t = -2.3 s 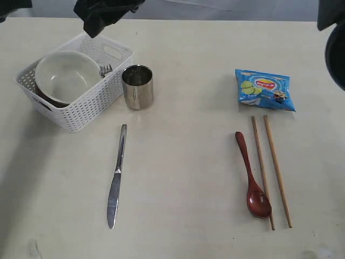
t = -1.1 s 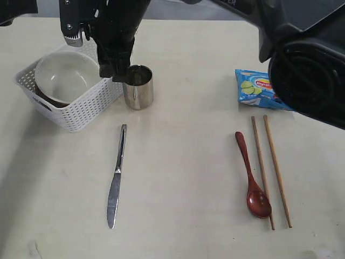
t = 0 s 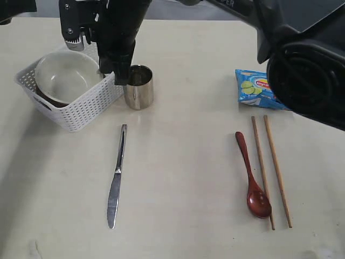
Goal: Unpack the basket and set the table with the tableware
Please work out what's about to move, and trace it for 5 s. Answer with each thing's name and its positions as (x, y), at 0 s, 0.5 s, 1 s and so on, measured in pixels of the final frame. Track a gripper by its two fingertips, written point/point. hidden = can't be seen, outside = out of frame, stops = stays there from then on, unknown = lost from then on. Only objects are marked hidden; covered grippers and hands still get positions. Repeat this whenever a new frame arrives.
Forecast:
silver metal fork: hidden hidden (107, 53) (108, 39) hidden hidden (143, 19) (132, 24) (124, 28) (125, 28) (123, 32)
robot's left gripper: (8, 5)/(22, 5) (7, 4)/(21, 4) (3, 1)/outside (12, 2)/(26, 1) (15, 5)/(41, 3) outside (128, 25)/(137, 18) (129, 27)/(138, 20) (130, 26)/(137, 21) (133, 23)/(134, 22) (133, 23)/(133, 23)
robot's right gripper: (103, 72)/(102, 71) (110, 64)/(110, 63) (114, 41)/(114, 41) (103, 27)/(103, 26) (112, 36)/(112, 35) (140, 44)/(139, 43) (149, 62)/(148, 61) (136, 70)/(136, 69) (128, 75)/(128, 75) (125, 78)/(124, 76) (136, 82)/(129, 50)

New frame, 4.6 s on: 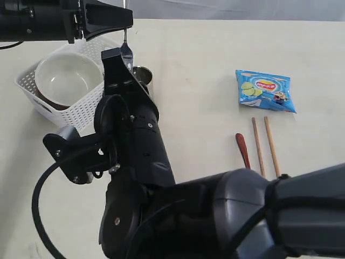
silver metal fork: (126, 28) (122, 32) (124, 94) (125, 140) (124, 140) (138, 173) (147, 182) (147, 177) (145, 170) (139, 168) (137, 170)
robot's left gripper: (134, 23)/(134, 22) (132, 24)/(132, 24) (129, 53)/(130, 52) (142, 144)/(142, 143) (134, 121)/(135, 120) (150, 166)/(151, 166) (156, 173)/(156, 173) (149, 154)/(150, 154) (158, 167)/(159, 167) (145, 161)/(145, 161) (141, 166)/(142, 165)
robot's right gripper: (125, 84)/(121, 74) (142, 79)/(139, 45) (275, 19)/(312, 0) outside outside outside outside outside outside outside outside

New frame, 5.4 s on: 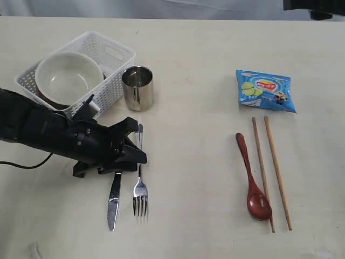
white ceramic bowl: (68, 78) (67, 77) (65, 77) (65, 77) (65, 77) (65, 77) (64, 66) (75, 36) (159, 72) (180, 120) (195, 157)
robot's left gripper: (137, 168)/(147, 160) (133, 152)/(143, 145) (136, 115)/(146, 111) (69, 35)/(90, 35) (19, 58)/(49, 54) (25, 72)/(53, 70) (36, 65)/(39, 65) (29, 27)/(31, 27) (138, 69)/(141, 69) (168, 131)/(170, 131) (169, 147)/(171, 147)
robot's right gripper: outside outside outside (298, 2)/outside (285, 18)/(320, 11) stops

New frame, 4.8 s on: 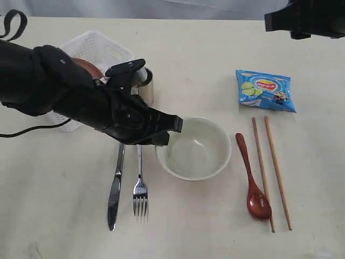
white ceramic bowl: (193, 148) (198, 165) stops
round brown plate: (68, 84) (68, 84) (68, 84) (68, 84) (68, 84) (68, 84) (68, 84) (68, 84) (68, 83) (70, 82) (75, 79)
robot's left gripper: (167, 140)/(169, 140) (171, 155)/(173, 155) (161, 152)/(183, 154) (162, 118)/(187, 123) (54, 41)/(79, 36) (11, 69)/(39, 68) (23, 73)/(49, 74) (31, 78)/(56, 80) (35, 80)/(59, 82) (37, 79)/(61, 80) (44, 80)/(59, 80)

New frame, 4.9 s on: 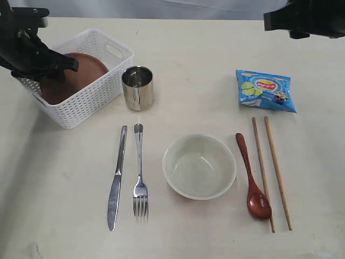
round brown plate: (74, 79) (80, 79) (77, 62) (89, 56) (95, 42) (109, 31) (123, 29) (160, 28) (205, 49) (201, 85) (202, 92)
white perforated plastic basket: (75, 78) (79, 78) (79, 79) (82, 80) stops
robot's left gripper: (40, 79)/(63, 81) (50, 76)/(54, 76) (46, 44)/(48, 44) (56, 39)/(58, 39) (41, 23)/(43, 23) (74, 15)/(75, 14) (88, 8)/(89, 8) (79, 11)/(101, 3) stops
robot's right gripper: (283, 18)/(317, 11) (283, 18)/(317, 11) (282, 18)/(317, 11) (232, 26)/(259, 17) (191, 22)/(211, 19) (170, 3)/(181, 16) (146, 25)/(154, 31) (170, 23)/(173, 27) (232, 54)/(235, 59) (211, 83)/(216, 88) (217, 92)/(222, 97)

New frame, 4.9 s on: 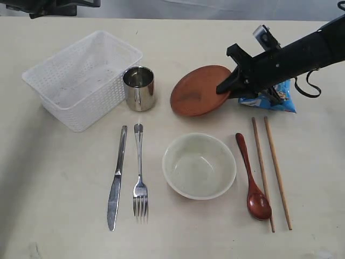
round brown plate: (202, 91) (202, 96) (196, 99) stops
blue chip bag: (265, 91) (265, 91) (267, 90) (267, 90) (268, 91) (268, 91) (243, 82) (216, 77) (196, 96) stops
robot's left gripper: (78, 10)/(101, 1) (78, 10)/(101, 1) (78, 10)/(101, 1) (82, 16)/(104, 10) (89, 33)/(109, 34) stops
robot's right gripper: (217, 92)/(222, 97) (215, 93)/(228, 105) (218, 95)/(231, 107) (260, 67)/(290, 71) (243, 82)/(272, 76) (252, 92)/(261, 90) (259, 81)/(259, 81) (203, 74)/(203, 74) (184, 92)/(200, 83) (196, 66)/(198, 65) (199, 92)/(199, 92)

